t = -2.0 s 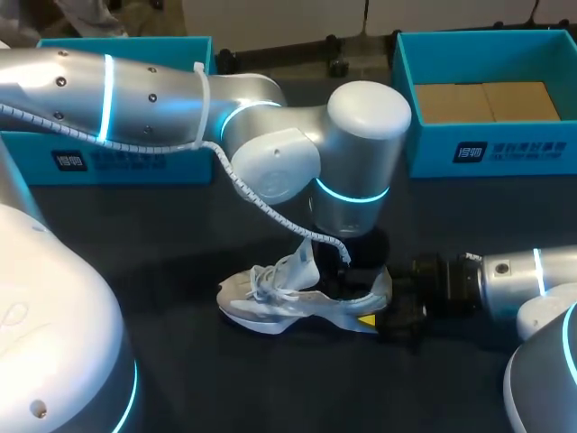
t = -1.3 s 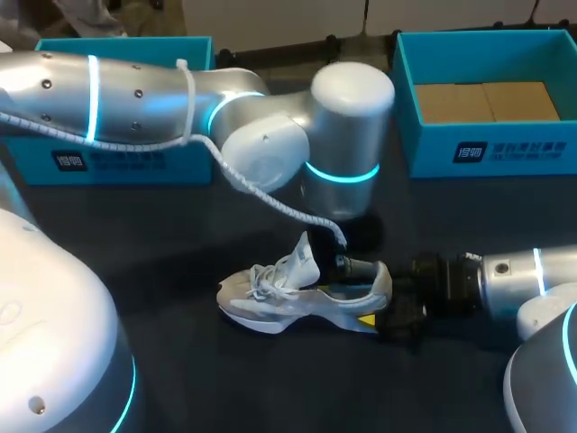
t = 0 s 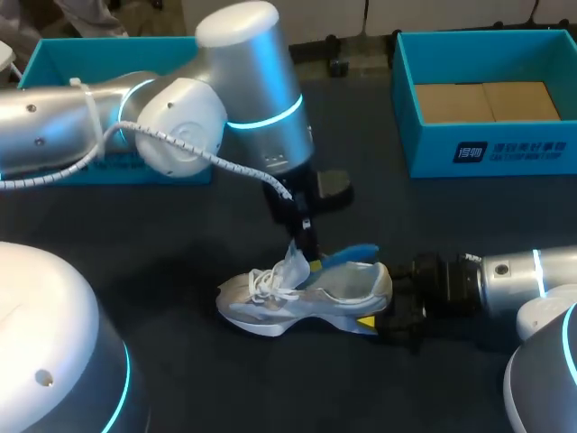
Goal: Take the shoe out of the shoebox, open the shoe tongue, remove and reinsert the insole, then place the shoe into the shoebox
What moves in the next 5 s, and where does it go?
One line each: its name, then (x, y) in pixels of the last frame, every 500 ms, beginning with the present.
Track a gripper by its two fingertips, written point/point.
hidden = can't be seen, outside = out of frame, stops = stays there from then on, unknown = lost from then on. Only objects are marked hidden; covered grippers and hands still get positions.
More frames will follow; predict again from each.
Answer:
robot's left gripper: (315, 263)/(316, 268) (324, 260)/(326, 277) (330, 272)/(332, 291) (338, 281)/(343, 300) (346, 283)/(351, 300) (347, 293)/(349, 298) (355, 299)/(355, 300) (352, 289)/(359, 306) (344, 274)/(350, 290) (344, 269)/(349, 285) (346, 270)/(351, 285)

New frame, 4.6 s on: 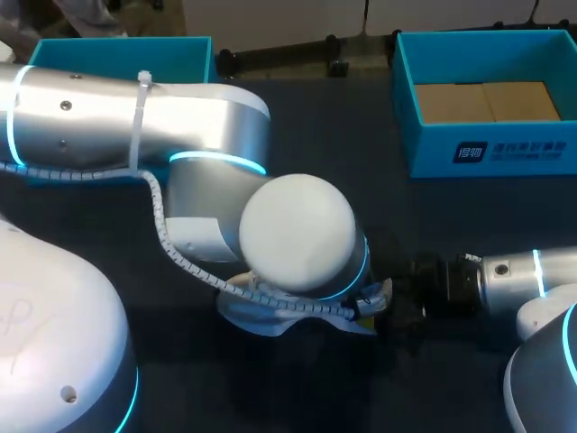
robot's left gripper: (344, 269)/(350, 285) (346, 270)/(352, 285) (351, 273)/(351, 274) (351, 280)/(352, 281) (346, 285)/(349, 297) (347, 282)/(351, 297) (352, 283)/(357, 299) (350, 281)/(356, 296) (352, 281)/(354, 288) (363, 274)/(364, 276) (375, 263)/(377, 267)

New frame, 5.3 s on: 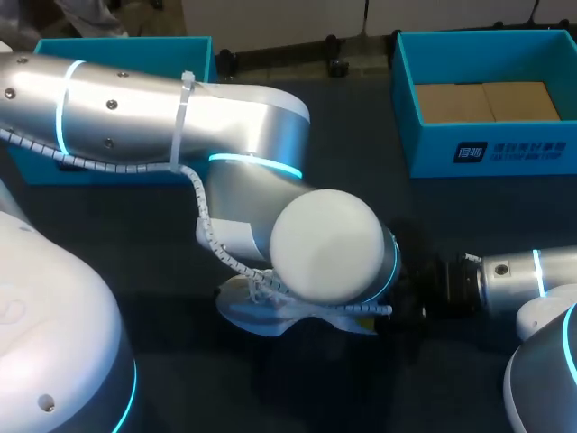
blue and black insole: hidden (334, 278) (334, 278) (334, 278) (334, 278) (334, 278) (335, 275) (342, 268) (364, 250) (386, 232) (400, 201)
robot's left gripper: (375, 261)/(384, 278) (359, 267)/(367, 284) (350, 269)/(358, 286) (355, 274)/(363, 291) (359, 270)/(367, 286) (358, 268)/(365, 282) (364, 266)/(365, 269) (373, 256)/(375, 259) (394, 236)/(396, 238) (422, 212)/(424, 214) (438, 182)/(439, 183)

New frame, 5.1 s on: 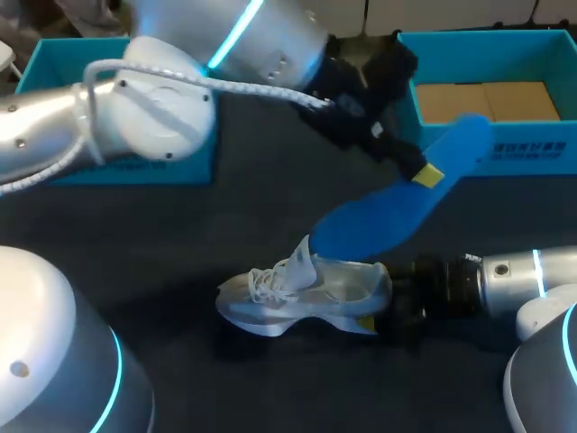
blue and black insole: (402, 195) (372, 180) (356, 148) (339, 116) (324, 97) (310, 96) (295, 104) (282, 109) (277, 111) stops
robot's left gripper: (435, 178)/(436, 179) (406, 163)/(407, 165) (380, 131)/(381, 132) (360, 67)/(360, 68) (343, 68)/(343, 69) (327, 58)/(327, 60) (304, 69)/(304, 71) (295, 72)/(294, 73) stops
robot's right gripper: (356, 320)/(359, 284) (356, 320)/(359, 284) (356, 320)/(359, 284) (356, 320)/(359, 284) (356, 320)/(359, 284) (356, 320)/(359, 284) (356, 320)/(359, 284) (358, 324)/(360, 282) (368, 319)/(369, 276) (372, 304)/(374, 261) (361, 300)/(364, 257)

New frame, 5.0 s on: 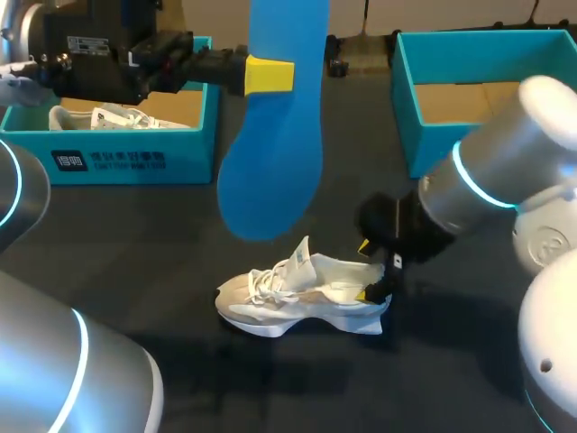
white and beige sneaker: (305, 296) (305, 296) (305, 296) (305, 296) (305, 296) (305, 295) (303, 290) (298, 280) (298, 268) (302, 265) (314, 266)
robot's right gripper: (361, 300)/(364, 257) (356, 298)/(359, 256) (357, 299)/(359, 256) (347, 284)/(347, 240) (341, 282)/(341, 242) (341, 284)/(342, 257) (341, 268)/(341, 267) (339, 264)/(340, 262) (331, 263)/(332, 262) (329, 262)/(331, 261) (341, 278)/(343, 278)

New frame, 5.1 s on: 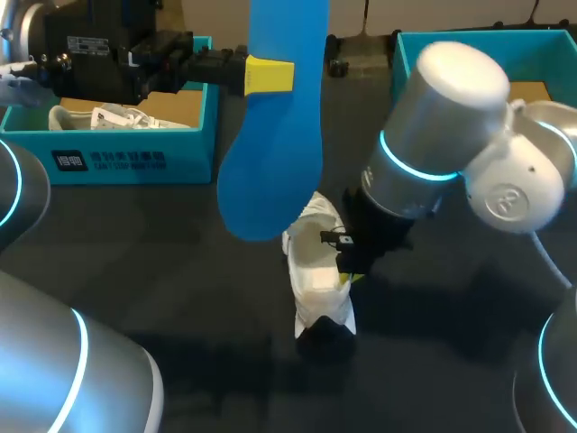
blue and black insole: (276, 112) (276, 112) (276, 112) (276, 112) (276, 112) (276, 110) (285, 78) (298, 84) (303, 96) (310, 119) (312, 132)
robot's left gripper: (294, 74)/(293, 76) (294, 74)/(293, 76) (294, 74)/(293, 76) (294, 74)/(293, 76) (294, 74)/(293, 76) (293, 71)/(292, 72) (299, 58)/(299, 62) (309, 73)/(309, 78) (311, 91)/(310, 95) (319, 132)/(319, 135) (315, 147)/(315, 150)
robot's right gripper: (343, 280)/(345, 280) (344, 286)/(346, 286) (342, 293)/(344, 293) (333, 286)/(350, 290) (335, 257)/(373, 269) (349, 241)/(383, 258) (384, 230)/(401, 256) (395, 222)/(406, 250) (395, 216)/(404, 245) (421, 172)/(417, 206) (426, 167)/(422, 202)

